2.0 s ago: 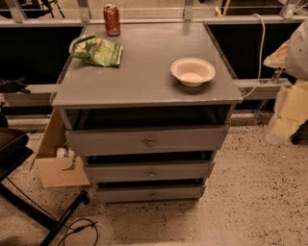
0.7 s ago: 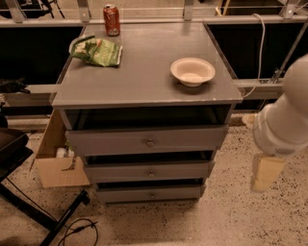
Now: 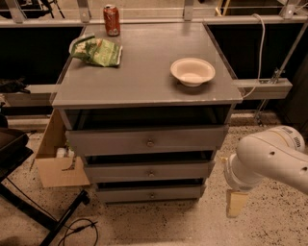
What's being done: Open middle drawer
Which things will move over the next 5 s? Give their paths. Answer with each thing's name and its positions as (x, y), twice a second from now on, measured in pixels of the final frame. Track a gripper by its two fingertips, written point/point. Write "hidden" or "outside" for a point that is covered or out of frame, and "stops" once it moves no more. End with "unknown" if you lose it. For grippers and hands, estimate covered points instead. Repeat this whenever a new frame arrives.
robot gripper: (222, 159)/(232, 216) (221, 162)/(229, 218) (207, 163)/(216, 215) (187, 163)/(198, 210) (179, 161)/(188, 204) (176, 159)/(182, 197) (174, 156)/(177, 191) (174, 163)/(176, 184) (176, 168)/(177, 181) (177, 171)/(178, 181) (178, 172)/(179, 182)

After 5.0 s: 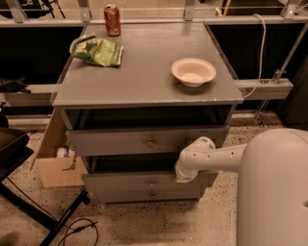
grey drawer with round knob: (151, 173) (151, 174) (151, 174) (151, 174) (151, 175) (151, 175) (151, 177) (151, 177) (151, 179) (151, 182) (151, 185)
robot gripper: (178, 172)/(179, 182) (178, 173)/(179, 183) (178, 174)/(179, 184) (179, 175)/(180, 185) (179, 175)/(180, 185) (179, 175)/(180, 185) (179, 174)/(180, 192) (179, 170)/(182, 201) (180, 174)/(182, 205) (180, 182)/(182, 206) (180, 191)/(182, 208)

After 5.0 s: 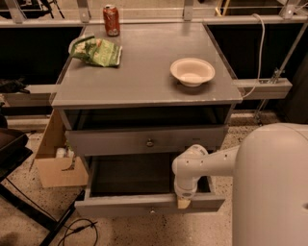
grey drawer with round knob: (151, 185) (151, 187) (151, 188) (151, 189) (151, 191) stops
robot gripper: (180, 191)/(182, 208) (182, 194)/(183, 210) (183, 198)/(184, 213) (184, 201)/(185, 216) (184, 204)/(186, 218) (184, 203)/(186, 219) (184, 201)/(186, 221) (184, 192)/(187, 232) (186, 193)/(190, 238) (189, 204)/(192, 234) (190, 210)/(192, 223)

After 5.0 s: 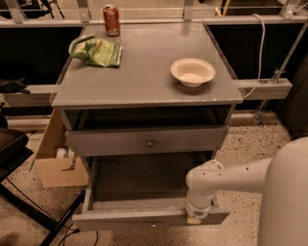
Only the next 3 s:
robot gripper: (190, 210)/(192, 223) (190, 210)/(192, 223) (190, 209)/(192, 222) (190, 208)/(192, 222) (190, 201)/(192, 230) (193, 192)/(198, 240) (202, 186)/(214, 243)

